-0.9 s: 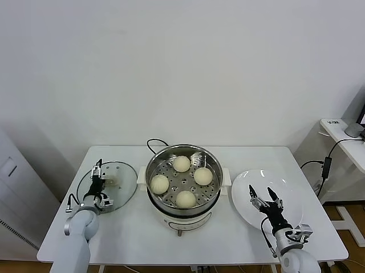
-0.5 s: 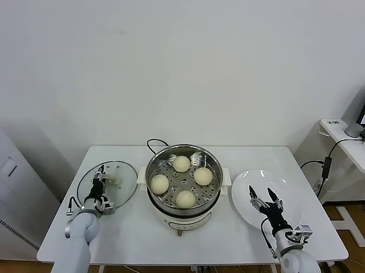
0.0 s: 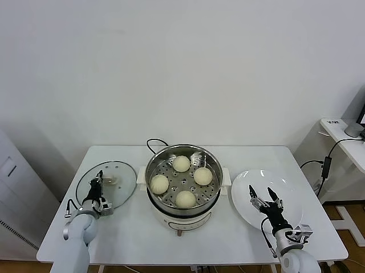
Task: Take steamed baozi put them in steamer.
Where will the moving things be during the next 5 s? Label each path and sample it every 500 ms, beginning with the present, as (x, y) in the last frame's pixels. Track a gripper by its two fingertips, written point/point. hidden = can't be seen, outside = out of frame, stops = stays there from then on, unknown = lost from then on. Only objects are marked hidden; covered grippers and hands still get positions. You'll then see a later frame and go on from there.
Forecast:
glass lid with cream handle: (106, 186) (98, 184) (88, 176) (113, 168) (147, 169) (182, 171) (184, 174) stops
robot's left gripper: (101, 171)/(102, 173) (92, 169)/(92, 170) (77, 159)/(78, 160) (96, 149)/(97, 150) (141, 142)/(142, 143) (172, 146)/(172, 148) (178, 150)/(178, 152) (178, 153)/(178, 154) (177, 154)/(178, 155) (177, 155)/(177, 156) (180, 154)/(182, 164)
robot's right gripper: (270, 189)/(253, 186) (269, 190)/(252, 187) (270, 192)/(252, 189) (273, 193)/(256, 190) (278, 195)/(260, 192) (277, 195)/(259, 192) (276, 196)/(258, 193) (275, 197)/(257, 194) stops

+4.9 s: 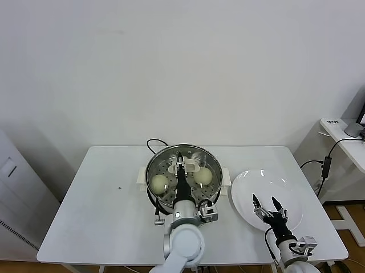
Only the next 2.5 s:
robot's left gripper: (179, 154)/(180, 162) (178, 152)/(184, 170) (155, 149)/(166, 166) (107, 166)/(129, 177) (90, 178)/(116, 182) (91, 202)/(118, 205)
robot's right gripper: (274, 198)/(256, 195) (274, 198)/(256, 195) (271, 199)/(253, 196) (266, 194)/(247, 193) (266, 198)/(246, 197) (269, 212)/(248, 211)

